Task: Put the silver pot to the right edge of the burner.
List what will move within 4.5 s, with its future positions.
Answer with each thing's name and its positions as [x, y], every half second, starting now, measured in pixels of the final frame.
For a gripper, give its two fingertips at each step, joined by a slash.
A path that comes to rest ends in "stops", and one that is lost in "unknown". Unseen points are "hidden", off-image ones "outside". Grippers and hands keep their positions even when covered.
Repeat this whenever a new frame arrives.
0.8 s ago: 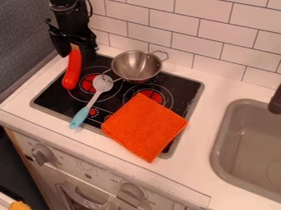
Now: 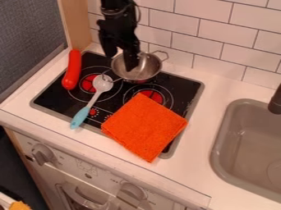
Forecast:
silver pot: [137, 67] [137, 67] [137, 68] [133, 64] [125, 62] [120, 74] [129, 122] [131, 123] [140, 124] [147, 126]
black robot gripper: [111, 56]/[130, 71] [134, 67]/[151, 84] [139, 78]/[152, 93] [142, 77]/[147, 81] [136, 70]/[142, 73] [133, 79]/[139, 80] [144, 136]/[151, 134] [137, 133]/[145, 132] [103, 89]/[118, 92] [76, 53]/[95, 59]

